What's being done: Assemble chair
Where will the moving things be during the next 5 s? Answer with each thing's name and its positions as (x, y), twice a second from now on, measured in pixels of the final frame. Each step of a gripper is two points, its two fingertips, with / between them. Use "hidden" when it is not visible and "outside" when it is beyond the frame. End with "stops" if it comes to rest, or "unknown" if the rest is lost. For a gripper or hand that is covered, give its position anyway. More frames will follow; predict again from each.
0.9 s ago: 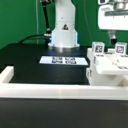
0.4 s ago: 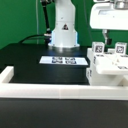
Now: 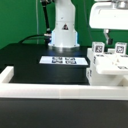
gripper: (111, 44)/outside (117, 45)/(127, 46) (118, 45)/(126, 46) (120, 45)/(124, 46) (122, 45)/(123, 46) (124, 45)/(123, 46) (123, 44)/(124, 46) (119, 44)/(127, 47) (114, 44)/outside (111, 44)/outside (109, 44)/outside

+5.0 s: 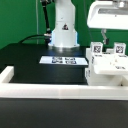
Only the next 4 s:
white chair assembly: (109, 66) (109, 66) (109, 66) (109, 66) (109, 65) (109, 65) (109, 64) (104, 64) (103, 64)
white tagged cube nut: (120, 49) (120, 49) (120, 49) (120, 49) (120, 49) (121, 49) (121, 49) (116, 48) (115, 48)
gripper: (109, 44)/outside (115, 45)/(126, 45) (116, 45)/(125, 46) (116, 44)/(125, 46) (118, 44)/(124, 46) (119, 44)/(123, 46) (121, 44)/(123, 46) (124, 44)/(124, 46) (124, 44)/(126, 47)

